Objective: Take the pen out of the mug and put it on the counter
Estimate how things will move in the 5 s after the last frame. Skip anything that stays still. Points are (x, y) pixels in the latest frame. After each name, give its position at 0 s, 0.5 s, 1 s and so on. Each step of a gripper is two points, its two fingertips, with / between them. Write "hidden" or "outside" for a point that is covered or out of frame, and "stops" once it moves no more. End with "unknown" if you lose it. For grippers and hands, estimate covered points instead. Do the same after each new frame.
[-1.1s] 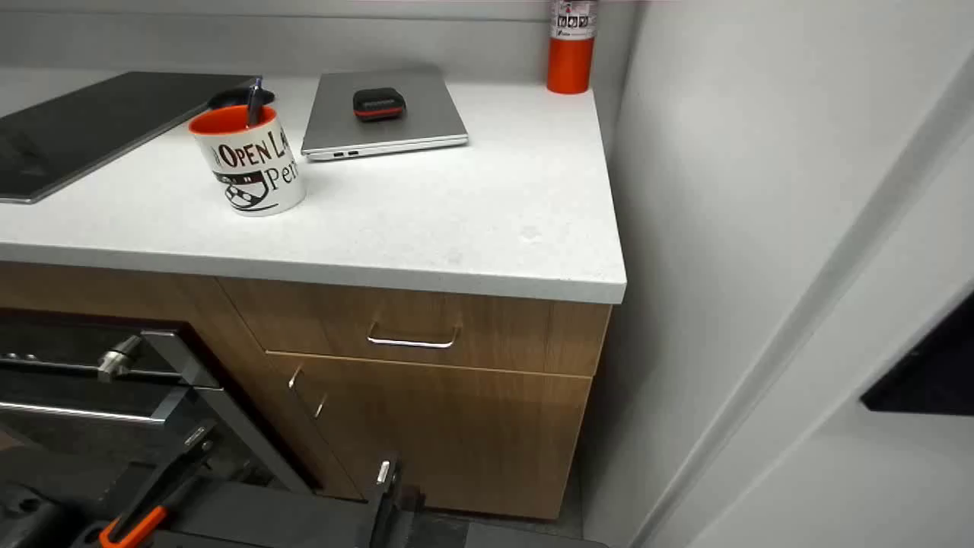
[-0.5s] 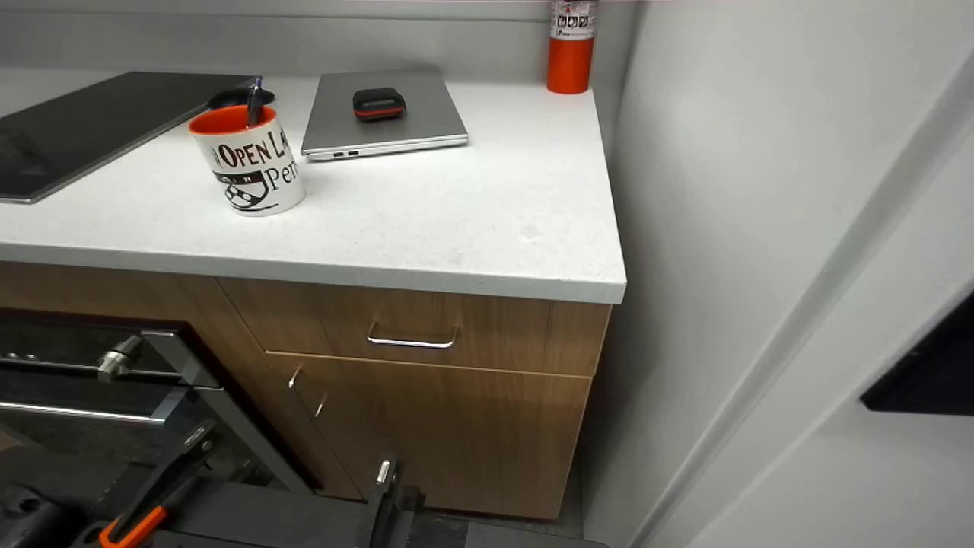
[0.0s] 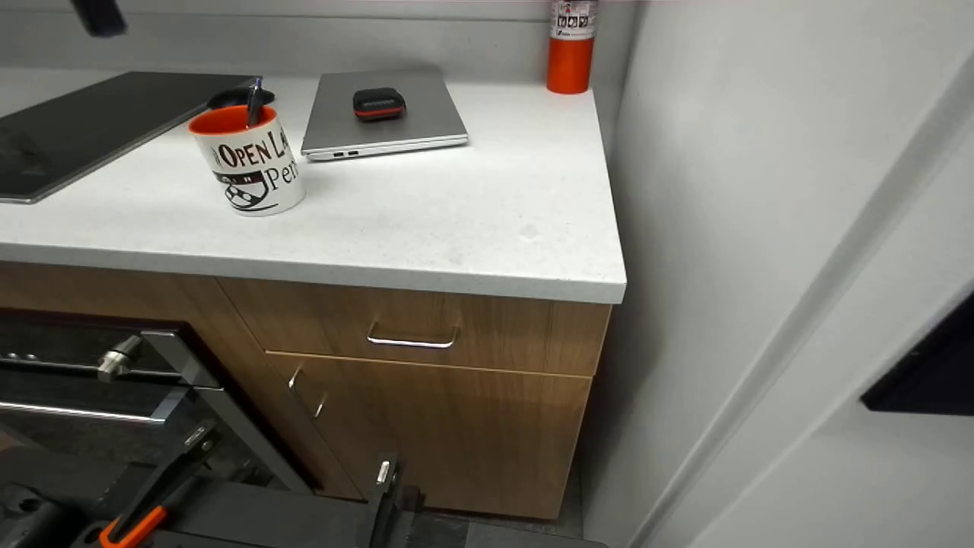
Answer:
black pen: (251, 134) (251, 134) (251, 134) (251, 134) (251, 134) (250, 133) (246, 127) (235, 99) (228, 37) (278, 27) (341, 58)
black robot gripper: (108, 35)/(198, 0) (129, 61)/(230, 81) (155, 64)/(251, 84) (197, 62)/(284, 83) (228, 75)/(302, 94) (244, 98)/(300, 108) (247, 87)/(279, 95) (240, 52)/(257, 61) (227, 3)/(247, 10) (275, 0)/(293, 0) (343, 5)/(361, 11)

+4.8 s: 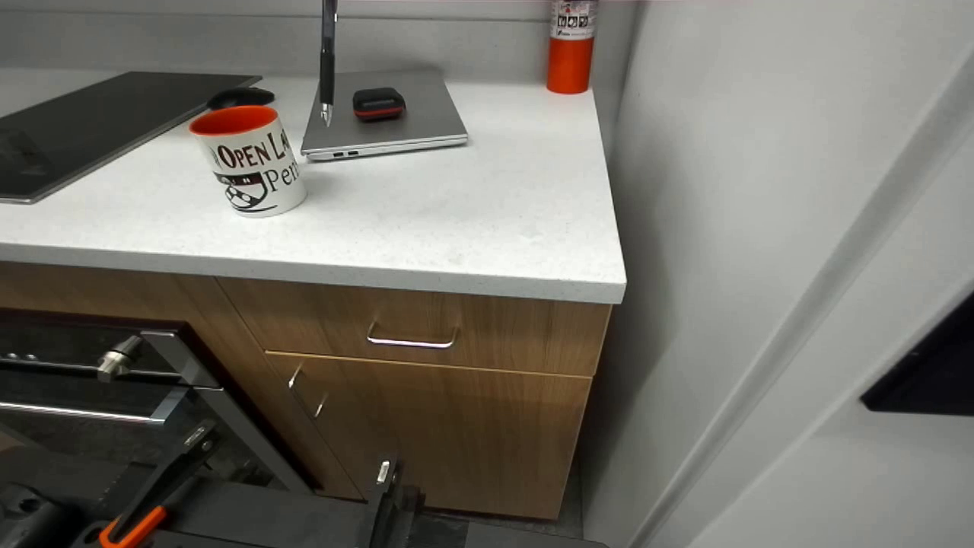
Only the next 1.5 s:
black pen: (327, 46) (361, 76) (437, 140) (463, 163)
black robot gripper: (327, 0)/(344, 0) (367, 13)/(387, 27) (452, 94)/(464, 108) (485, 123)/(498, 131)

